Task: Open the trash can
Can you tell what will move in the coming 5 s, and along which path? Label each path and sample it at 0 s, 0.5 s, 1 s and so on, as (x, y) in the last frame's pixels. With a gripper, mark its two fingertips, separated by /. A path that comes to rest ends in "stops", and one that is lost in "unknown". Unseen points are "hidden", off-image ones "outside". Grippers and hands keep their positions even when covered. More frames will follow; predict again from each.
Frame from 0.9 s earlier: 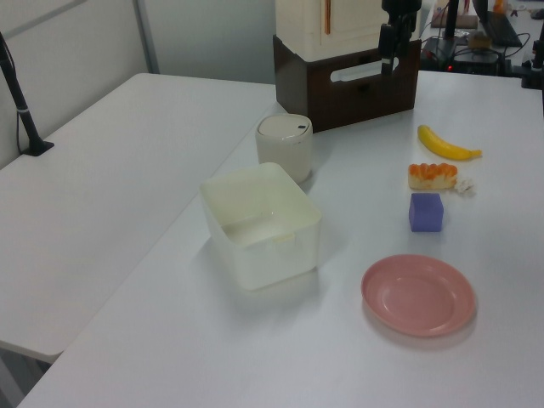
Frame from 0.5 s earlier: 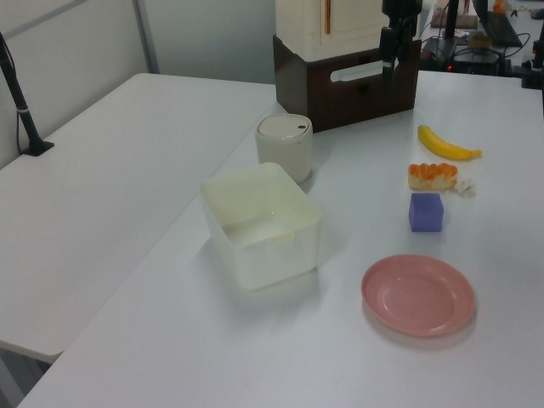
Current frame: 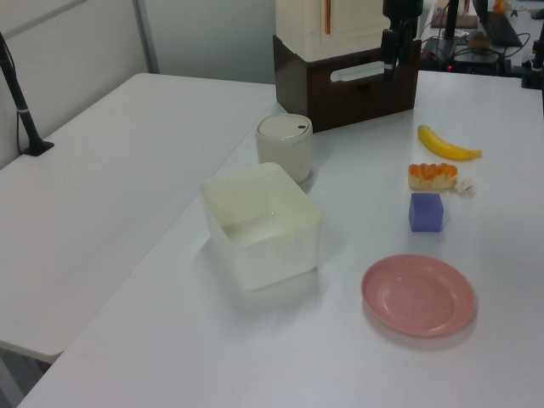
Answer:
gripper: (403, 63)/(389, 78) (403, 63)/(391, 78) (403, 64)/(391, 80) (398, 65)/(386, 81) (398, 67)/(386, 83) (390, 75)/(381, 88) (341, 94)/(341, 94) (320, 99)/(319, 99) (302, 112)/(301, 113) (298, 108)/(296, 109) (301, 113)/(299, 114)

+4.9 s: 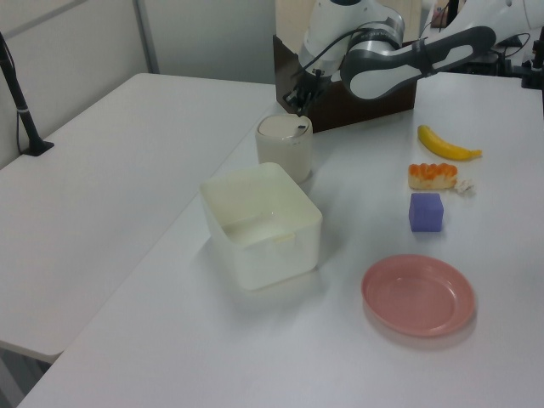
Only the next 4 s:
cream trash can lid: (284, 126) (284, 126) (283, 123) (269, 108) (266, 105) stops
gripper: (300, 111)/(299, 112) (304, 122)/(303, 123) (304, 119)/(303, 120) (319, 56)/(317, 56) (357, 67)/(356, 68) (405, 55)/(403, 57) (407, 60)/(405, 64) (410, 50)/(403, 64) (412, 46)/(405, 61)

